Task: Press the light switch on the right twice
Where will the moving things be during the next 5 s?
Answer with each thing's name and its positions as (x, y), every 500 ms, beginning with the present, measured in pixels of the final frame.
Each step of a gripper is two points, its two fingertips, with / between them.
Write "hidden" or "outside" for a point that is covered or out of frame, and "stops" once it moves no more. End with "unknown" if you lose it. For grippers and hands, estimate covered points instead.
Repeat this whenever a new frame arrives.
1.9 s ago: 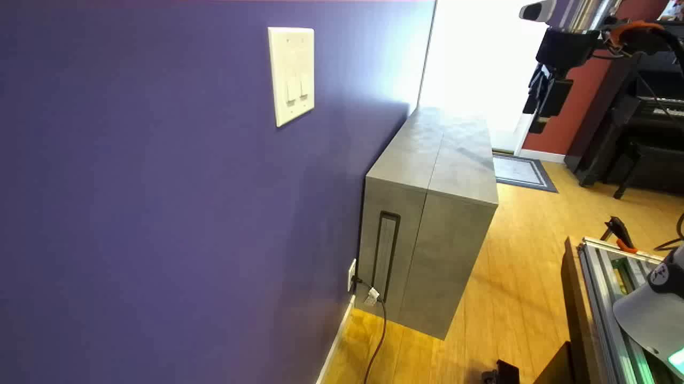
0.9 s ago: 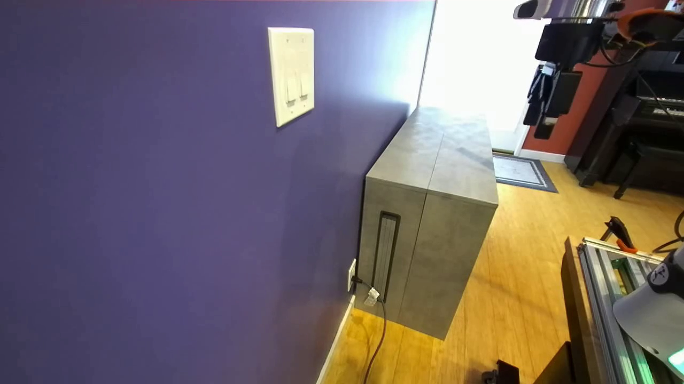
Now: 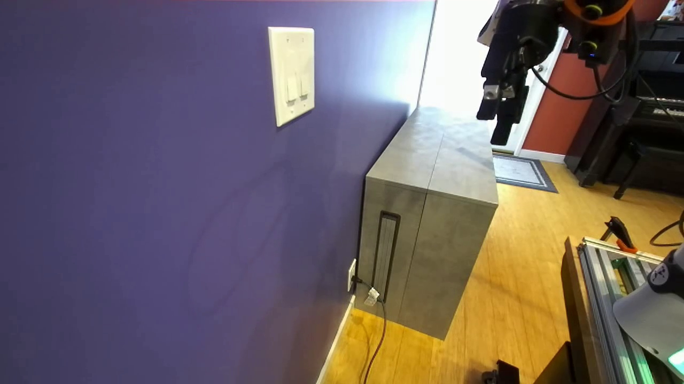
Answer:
gripper: (497, 146)/(485, 123) (441, 137)/(423, 91) (421, 129)/(407, 77) (408, 126)/(391, 65) (366, 108)/(353, 41) (343, 108)/(339, 45) (324, 98)/(324, 38) (309, 90)/(310, 28) (307, 86)/(309, 24) (305, 83)/(306, 20) (305, 82)/(306, 18)

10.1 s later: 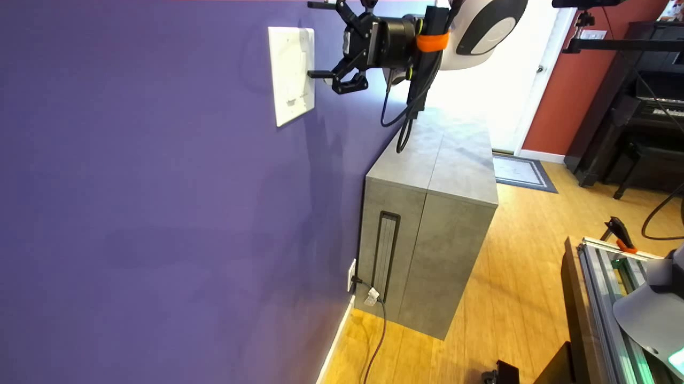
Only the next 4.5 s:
gripper: (307, 72)/(307, 6) (318, 71)/(312, 7) (325, 58)/outside (318, 58)/outside (309, 61)/outside (301, 60)/outside (328, 51)/outside (386, 24)/outside (429, 41)/(420, 8) unknown

